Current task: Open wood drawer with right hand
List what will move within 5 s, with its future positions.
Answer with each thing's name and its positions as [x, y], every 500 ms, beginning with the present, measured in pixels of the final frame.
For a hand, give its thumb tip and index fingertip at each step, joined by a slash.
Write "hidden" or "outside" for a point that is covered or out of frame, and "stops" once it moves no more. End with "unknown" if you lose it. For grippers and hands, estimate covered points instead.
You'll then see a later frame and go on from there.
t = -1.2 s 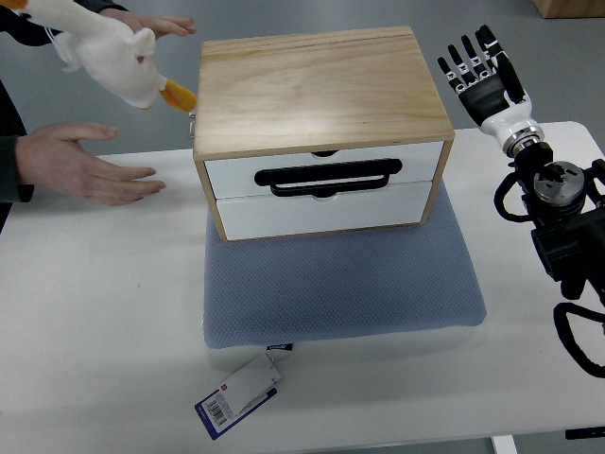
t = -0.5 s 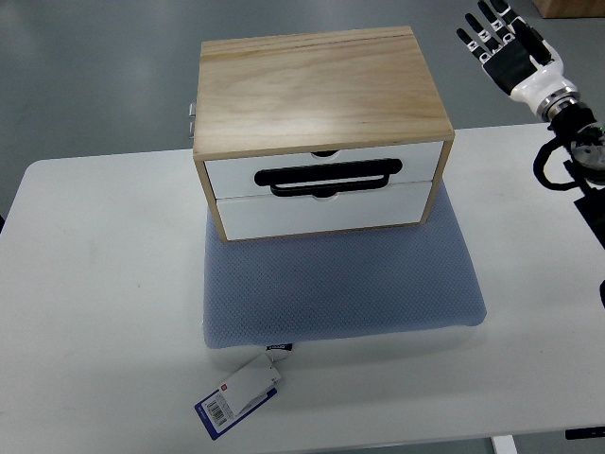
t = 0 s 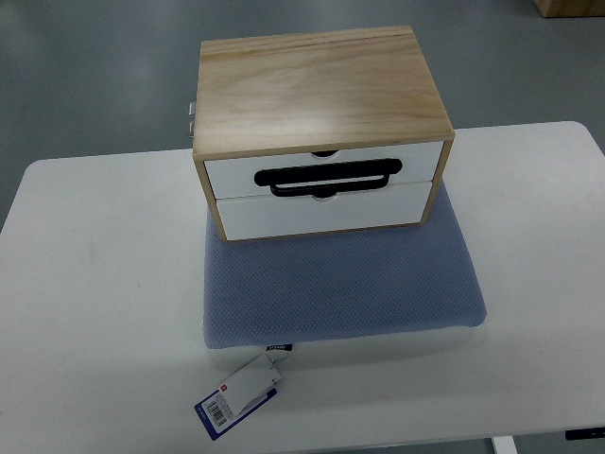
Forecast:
white-front wooden drawer with black handle: [325, 170] [325, 170] [325, 170] [325, 170] [325, 170] [325, 170] [326, 174] [328, 184] [330, 191] [332, 199] [332, 201]
black and white robot hand: outside outside outside [320, 209]/[319, 161] [320, 220]/[320, 173] [335, 228]/[334, 181] [350, 240]/[346, 196] [367, 258]/[357, 214] [377, 270]/[363, 230] [380, 287]/[365, 248] [382, 283]/[367, 243]

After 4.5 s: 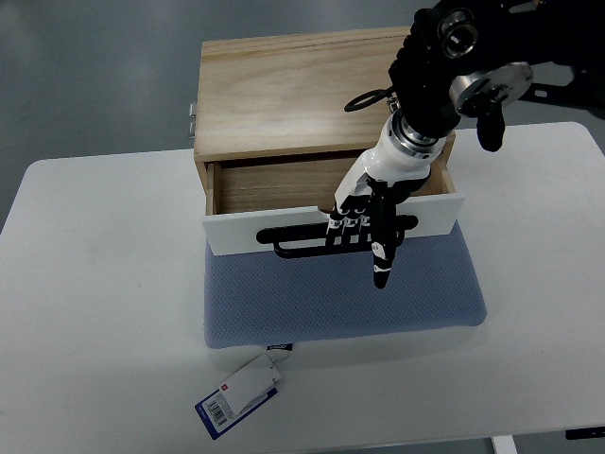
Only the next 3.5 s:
black and white robot hand: [380, 287]/[365, 248] [382, 283]/[367, 243] [385, 280]/[369, 239] [391, 244]/[375, 206] [412, 76]/[400, 53] outside [557, 3]/[531, 5] [530, 15]/[520, 25]

